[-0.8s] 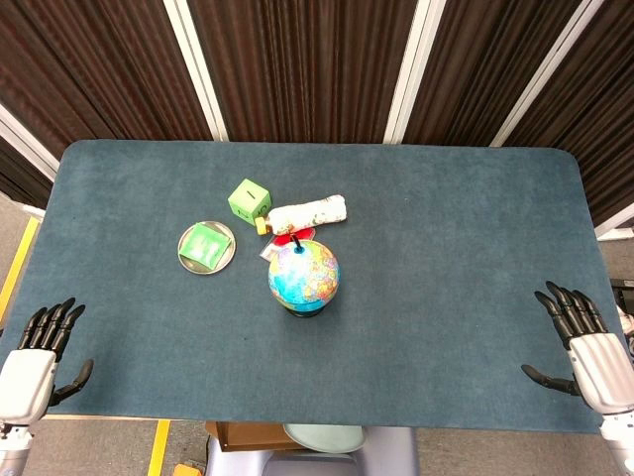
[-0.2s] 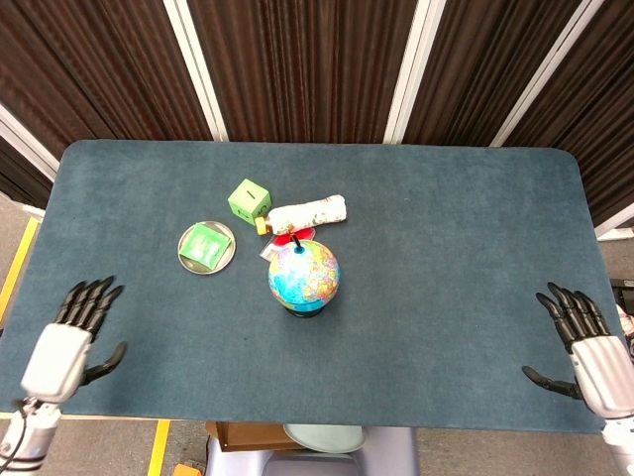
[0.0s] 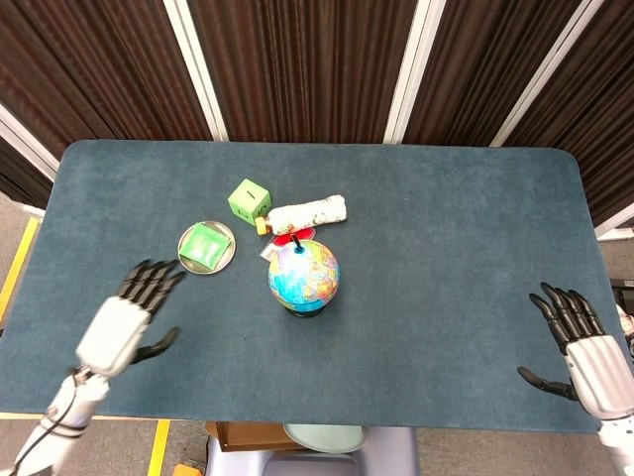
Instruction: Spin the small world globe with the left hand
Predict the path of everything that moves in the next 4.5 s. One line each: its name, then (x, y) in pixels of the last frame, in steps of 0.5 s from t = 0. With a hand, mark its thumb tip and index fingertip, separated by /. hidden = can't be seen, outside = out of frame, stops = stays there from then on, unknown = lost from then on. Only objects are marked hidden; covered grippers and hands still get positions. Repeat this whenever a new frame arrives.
left hand: (177, 328)/(184, 274) (290, 307)/(317, 252) (322, 293)/(353, 240) (294, 290)/(323, 238) (284, 300)/(313, 246) (306, 298)/(336, 244) (314, 288)/(342, 235) (275, 292)/(300, 236) (208, 293)/(218, 235) (147, 294)/(138, 232)
right hand: (518, 369)/(530, 295) (522, 366)/(535, 291) (526, 363)/(541, 289) (524, 362)/(537, 288) (520, 363)/(531, 289) (524, 364)/(537, 289) (530, 365)/(545, 291) (526, 365)/(539, 291) (526, 361)/(538, 287) (534, 356)/(547, 283)

